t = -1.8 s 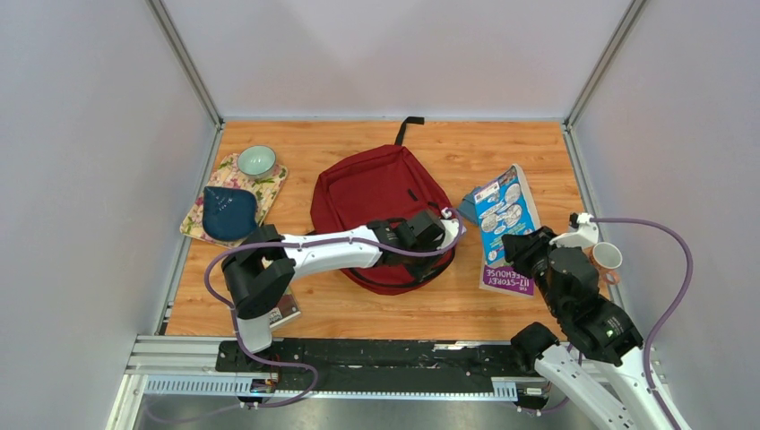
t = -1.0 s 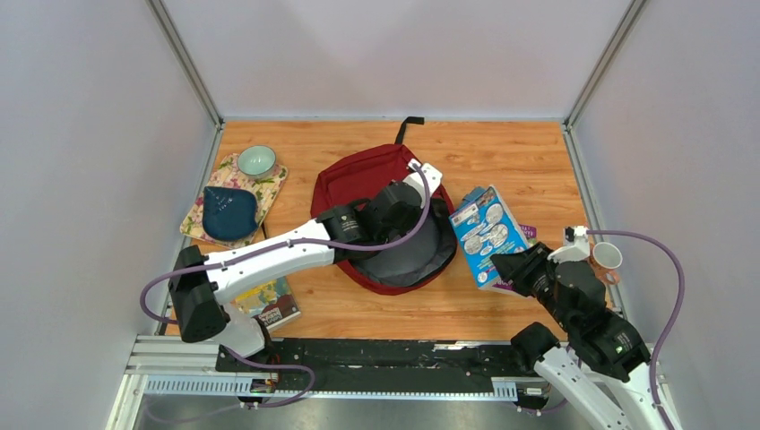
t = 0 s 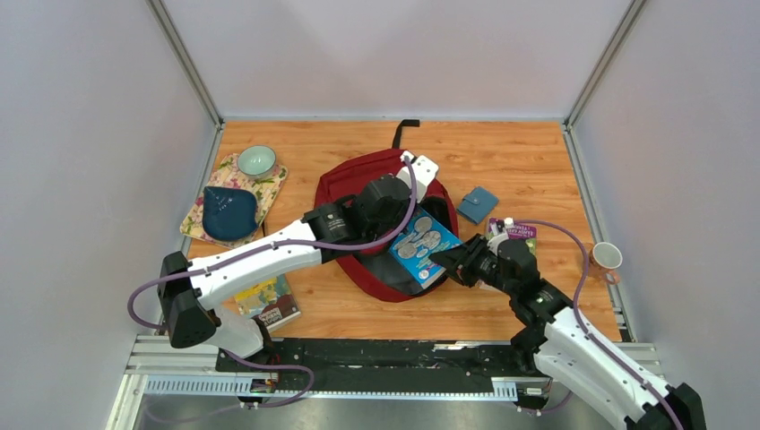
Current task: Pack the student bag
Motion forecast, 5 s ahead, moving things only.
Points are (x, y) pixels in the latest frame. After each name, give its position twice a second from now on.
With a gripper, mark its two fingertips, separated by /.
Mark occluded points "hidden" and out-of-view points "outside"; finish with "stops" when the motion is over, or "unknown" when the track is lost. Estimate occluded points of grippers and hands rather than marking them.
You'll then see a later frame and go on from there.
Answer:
blue book: (425, 247) (416, 240) (403, 228) (391, 215) (390, 213) hidden hidden hidden hidden hidden hidden
robot's left gripper: (413, 203)/(413, 203) (419, 198)/(419, 198) (413, 195)/(413, 195) (387, 192)/(387, 192) (382, 197)/(382, 197) (394, 215)/(394, 215) (404, 232)/(424, 248) (463, 218)/(481, 233) (485, 239)/(502, 249) (479, 253)/(497, 260) (481, 258)/(491, 261)
robot's right gripper: (430, 257)/(432, 261) (420, 245)/(422, 249) (396, 216)/(398, 220) (386, 213)/(396, 229) (398, 237)/(416, 250) (459, 230)/(487, 241) (511, 230)/(537, 254) (520, 240)/(541, 268) (520, 247)/(539, 276) (515, 250)/(533, 277) (509, 249)/(526, 271)

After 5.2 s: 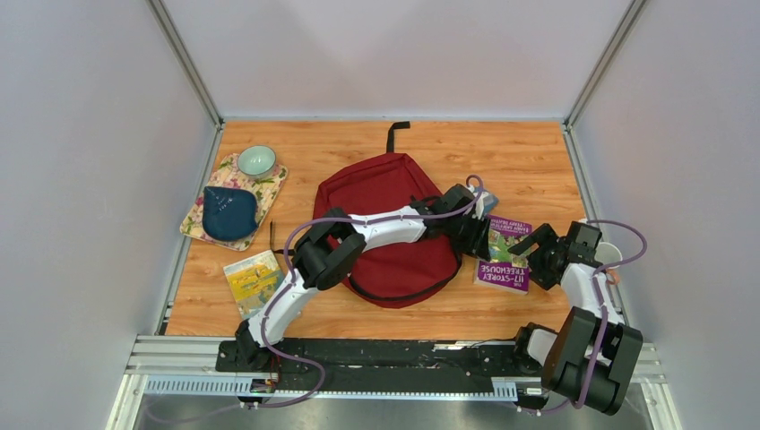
purple Treehouse book: (505, 254) (504, 253) (503, 251) (503, 248) (501, 248) (497, 249) (495, 248) (492, 247) (483, 216) (449, 227) (426, 247)
robot's left gripper: (481, 258)/(491, 261) (481, 256)/(486, 258) (482, 255)/(488, 256) (486, 250)/(492, 252) (496, 249)/(504, 250) (486, 253)/(495, 254) (488, 256)/(488, 256) (489, 252)/(489, 252) (494, 214)/(494, 214) (447, 231)/(447, 231) (424, 254)/(424, 254)
robot's right gripper: (508, 249)/(525, 271) (507, 248)/(524, 269) (507, 248)/(524, 269) (507, 248)/(524, 269) (504, 248)/(520, 268) (502, 249)/(518, 269) (500, 250)/(516, 270) (505, 237)/(522, 259) (509, 217)/(524, 238) (484, 219)/(493, 234) (465, 244)/(474, 261)

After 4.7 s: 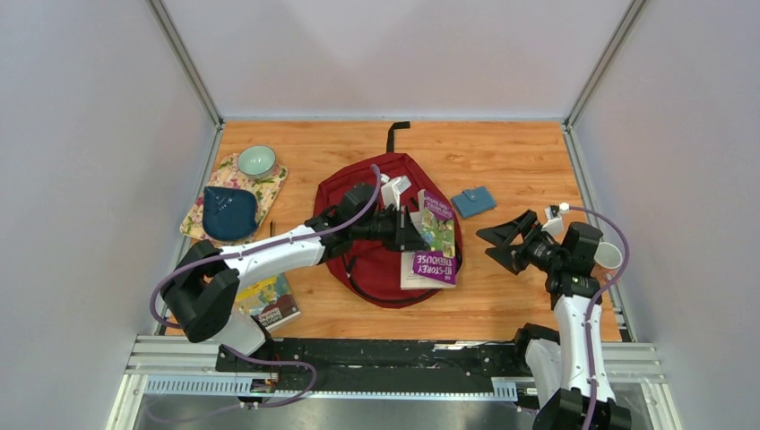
purple Treehouse book: (430, 241) (424, 251) (420, 258) (421, 260) (425, 261) (428, 259) (432, 256) (437, 252) (434, 230) (428, 228) (413, 234)
robot's left gripper: (430, 248)/(430, 248) (417, 257)/(421, 257) (391, 263)/(405, 264) (389, 271)/(403, 272) (398, 277)/(411, 277) (407, 278)/(412, 277) (413, 277)/(417, 276) (406, 271)/(419, 270) (404, 238)/(416, 237) (415, 220)/(418, 219) (417, 220)/(417, 221)
robot's right gripper: (477, 231)/(486, 248) (458, 251)/(469, 269) (444, 261)/(457, 277) (433, 267)/(447, 282) (429, 270)/(442, 283) (433, 269)/(438, 275) (433, 268)/(440, 276) (435, 262)/(439, 265) (431, 244)/(433, 246) (428, 244)/(428, 244) (424, 245)/(425, 244)

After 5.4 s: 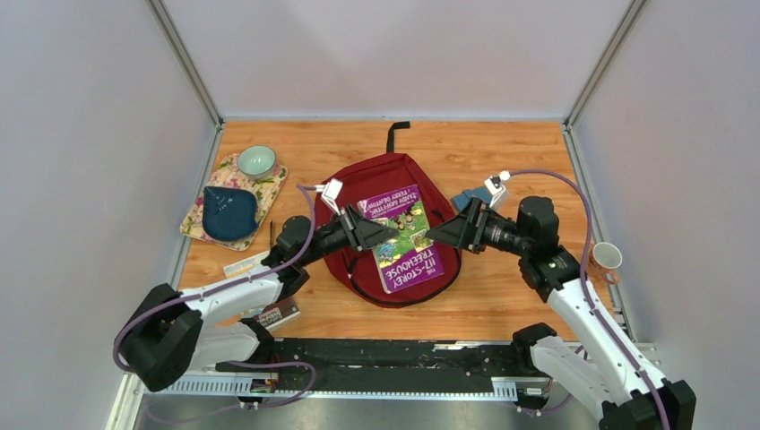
purple Treehouse book: (401, 239) (382, 220) (385, 214) (389, 217) (392, 216) (396, 215) (445, 215) (511, 214) (519, 221) stops
robot's left gripper: (395, 229)/(397, 229) (372, 214)/(374, 213) (378, 209)/(379, 207) (384, 213)/(385, 212) (385, 211)/(386, 210) (390, 216)/(392, 212) (389, 218)/(405, 219) (412, 245)/(432, 260) (428, 271)/(442, 291) (437, 283)/(446, 299) (440, 289)/(440, 289)
robot's right gripper: (426, 233)/(438, 236) (424, 250)/(433, 260) (406, 245)/(415, 255) (401, 234)/(407, 244) (401, 236)/(403, 241) (407, 236)/(408, 238) (446, 237)/(450, 239) (502, 236)/(507, 240) (509, 242)/(515, 246) stops

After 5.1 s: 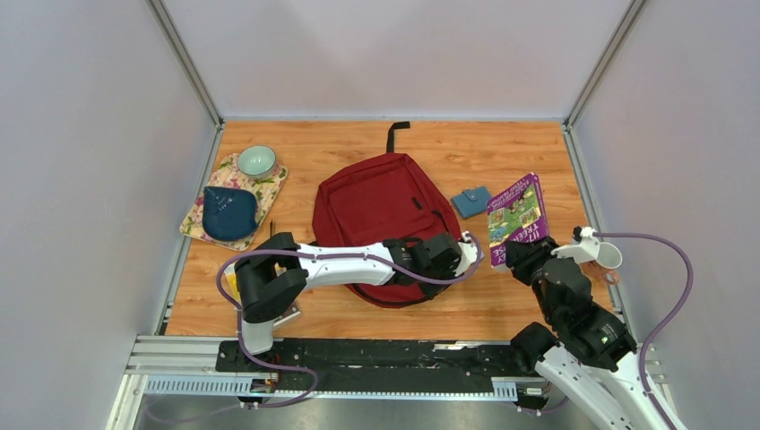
purple Treehouse book: (518, 221) (518, 221) (517, 222) (517, 222) (517, 222) (516, 225) (505, 237) (468, 259) (443, 258) (426, 242) (408, 218)
robot's left gripper: (439, 287)/(441, 291) (437, 282)/(445, 295) (434, 279)/(442, 291) (434, 283)/(443, 296) (436, 286)/(436, 286) (432, 274)/(432, 274) (423, 220)/(423, 220) (421, 205)/(421, 205) stops
robot's right gripper: (508, 243)/(514, 247) (508, 243)/(514, 247) (507, 243)/(513, 247) (507, 243)/(513, 247) (507, 243)/(513, 247) (510, 247)/(516, 251) (502, 259)/(508, 262) (480, 282)/(485, 285) (434, 266)/(438, 269) (415, 244)/(417, 249) (400, 214)/(402, 219)

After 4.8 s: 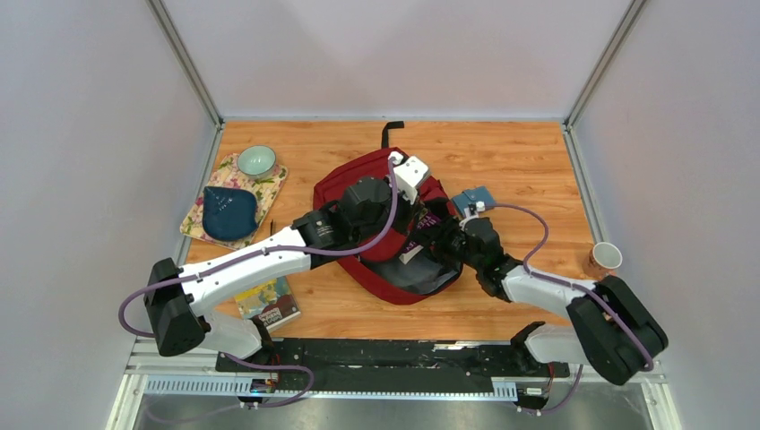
purple Treehouse book: (419, 232) (406, 216) hidden hidden (401, 211) hidden hidden hidden hidden hidden hidden
robot's left gripper: (424, 205)/(424, 205) (424, 209)/(424, 209) (422, 211)/(422, 211) (421, 212)/(421, 212) (421, 212)/(421, 212) (421, 212)/(421, 212) (421, 212)/(421, 212) (420, 217)/(420, 217) (419, 225)/(432, 237) (353, 230)/(377, 239) (267, 257)/(292, 248)
robot's right gripper: (408, 233)/(410, 238) (394, 219)/(403, 236) (406, 233)/(421, 250) (402, 232)/(412, 247) (402, 230)/(404, 232) (391, 222)/(392, 225) (389, 222)/(397, 235) (418, 233)/(430, 245) (480, 240)/(495, 254) (446, 236)/(466, 246) (385, 254)/(405, 253)

